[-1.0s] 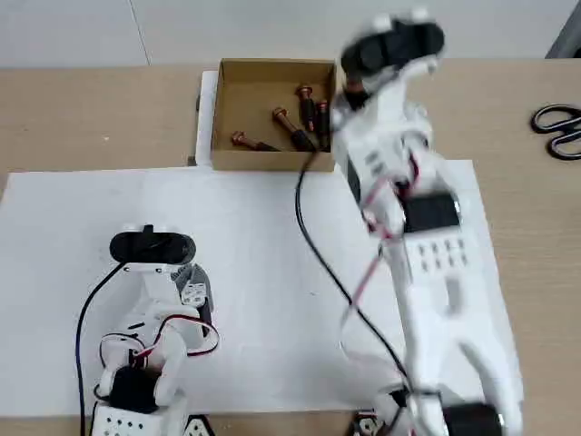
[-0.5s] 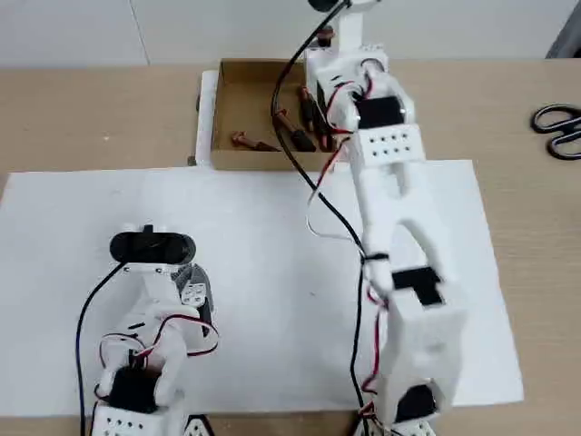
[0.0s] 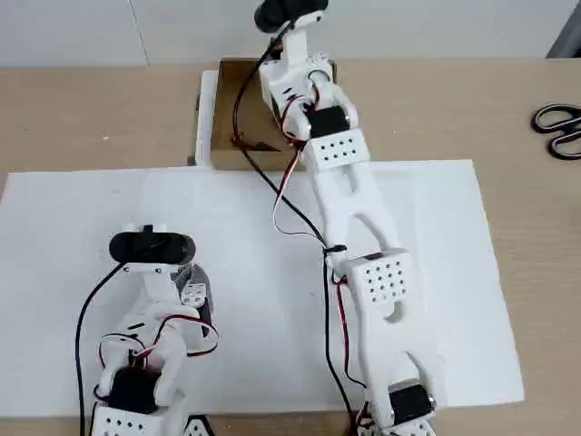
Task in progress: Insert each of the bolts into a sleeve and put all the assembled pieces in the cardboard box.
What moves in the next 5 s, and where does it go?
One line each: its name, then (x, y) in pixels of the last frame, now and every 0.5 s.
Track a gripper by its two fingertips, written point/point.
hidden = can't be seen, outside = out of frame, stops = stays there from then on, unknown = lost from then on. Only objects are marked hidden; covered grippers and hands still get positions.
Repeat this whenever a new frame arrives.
copper bolt in black sleeve: (279, 69) hidden hidden hidden (282, 116) stops
right gripper: (271, 70)/(287, 65) (271, 92)/(290, 86) (271, 100)/(295, 93) (290, 89)/(321, 83) (334, 84)/(370, 82) (372, 104)/(410, 106) (397, 173)/(428, 180) (388, 237)/(410, 239) (384, 262)/(400, 261) (387, 270)/(401, 269) (393, 272)/(407, 272)

